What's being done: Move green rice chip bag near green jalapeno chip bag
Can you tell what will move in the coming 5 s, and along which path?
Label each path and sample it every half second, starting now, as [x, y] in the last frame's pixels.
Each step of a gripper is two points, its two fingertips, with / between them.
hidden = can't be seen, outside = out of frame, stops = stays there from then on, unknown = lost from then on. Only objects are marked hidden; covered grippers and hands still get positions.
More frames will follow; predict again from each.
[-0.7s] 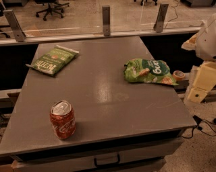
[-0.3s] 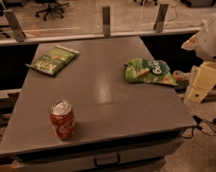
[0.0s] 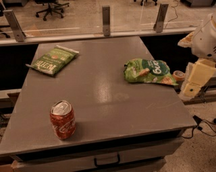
green rice chip bag: [149, 72] [149, 72] [149, 72] [149, 71] [148, 70] [148, 65] [150, 55] [146, 47] [126, 42] [107, 38] [88, 41]
robot gripper with yellow fingers: [183, 98]/[178, 44] [163, 86]/[162, 42] [150, 83]/[150, 48] [142, 83]/[143, 57] [141, 80]/[142, 63] [142, 73]/[142, 63] [145, 63]/[146, 55] [141, 55]/[141, 47] [122, 51]/[122, 43] [102, 47]/[103, 39] [84, 49]/[85, 42]

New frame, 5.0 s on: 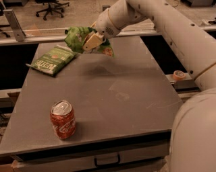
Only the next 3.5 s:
green rice chip bag: [88, 41] [80, 47] [79, 52] [80, 55] [81, 58] stops
robot gripper with yellow fingers: [84, 49]/[85, 42] [76, 55]/[77, 47] [74, 58]/[75, 50] [76, 60]/[76, 50] [78, 65]/[82, 41] [90, 59]/[95, 29] [117, 46]/[125, 14] [141, 34]/[150, 3]

